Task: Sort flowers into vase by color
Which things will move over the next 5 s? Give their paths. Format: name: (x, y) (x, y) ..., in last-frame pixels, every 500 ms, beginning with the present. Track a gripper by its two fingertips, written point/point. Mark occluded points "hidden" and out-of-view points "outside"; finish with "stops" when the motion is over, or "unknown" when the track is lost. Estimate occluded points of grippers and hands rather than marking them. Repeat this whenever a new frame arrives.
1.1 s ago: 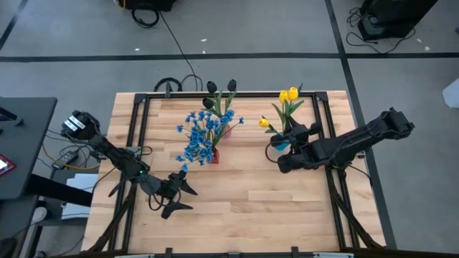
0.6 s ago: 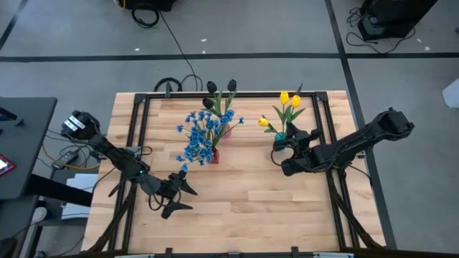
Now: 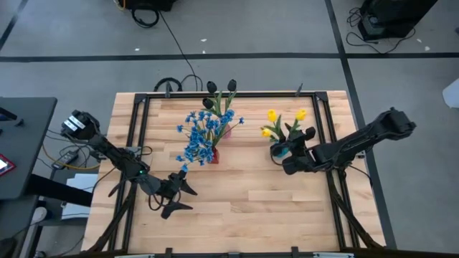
robot's left gripper: (197, 195)/(193, 208) (195, 194)/(190, 207) (192, 194)/(186, 207) (180, 182)/(172, 196) (171, 166)/(164, 180) (169, 152)/(166, 166) (170, 149)/(170, 162) (175, 158)/(173, 169) stops
robot's right gripper: (279, 127)/(285, 124) (279, 128)/(286, 123) (281, 135)/(286, 129) (294, 137)/(297, 129) (301, 135)/(301, 127) (297, 135)/(298, 127) (289, 143)/(289, 136) (290, 140)/(291, 133) stops

